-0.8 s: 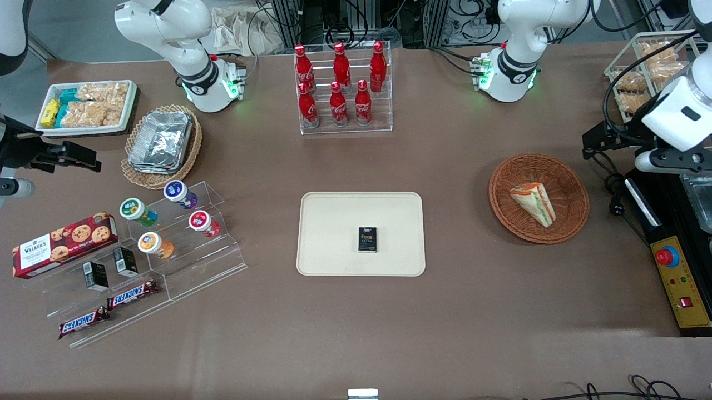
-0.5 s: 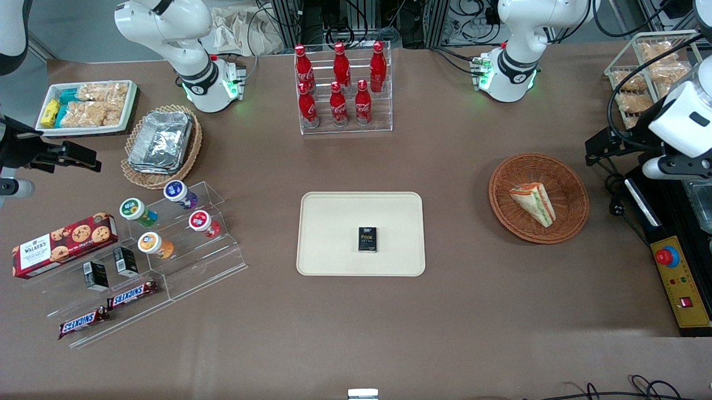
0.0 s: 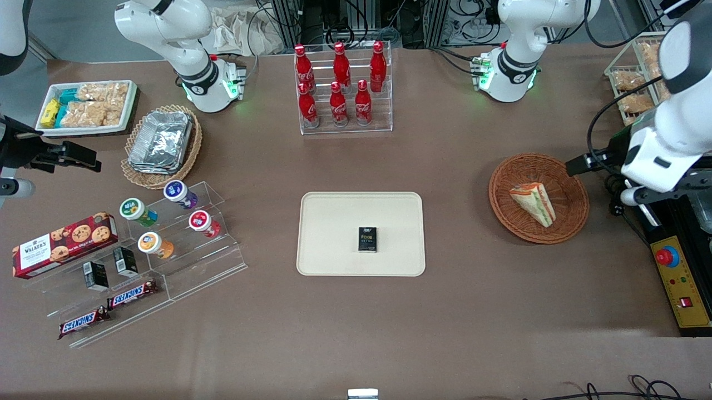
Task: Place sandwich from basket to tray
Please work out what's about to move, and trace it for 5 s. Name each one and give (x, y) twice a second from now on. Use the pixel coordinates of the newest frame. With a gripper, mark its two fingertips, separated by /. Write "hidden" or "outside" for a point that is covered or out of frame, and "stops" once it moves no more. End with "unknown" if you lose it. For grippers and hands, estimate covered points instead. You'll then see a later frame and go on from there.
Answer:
triangular sandwich: (535, 203) (535, 203) (535, 203) (535, 203) (537, 206) (552, 192) (526, 182) (455, 201) (407, 236) stops
gripper: (569, 174)/(609, 163) (541, 200)/(565, 181) (529, 203)/(548, 184) (523, 205)/(539, 189) (528, 204)/(534, 197) (548, 189)/(553, 185) (535, 156)/(544, 154) (435, 182)/(443, 181) (399, 219)/(406, 220) (401, 229)/(408, 229) (396, 230)/(415, 230)

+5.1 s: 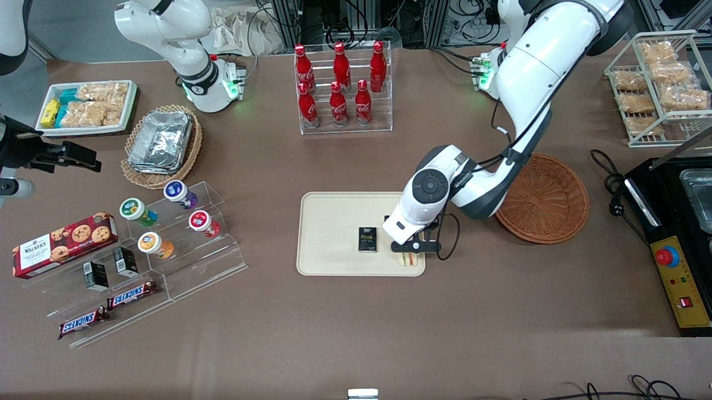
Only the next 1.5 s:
gripper: (395, 230)/(417, 230) (405, 232)/(440, 229) (490, 189)/(532, 186) (578, 154)/(625, 160)

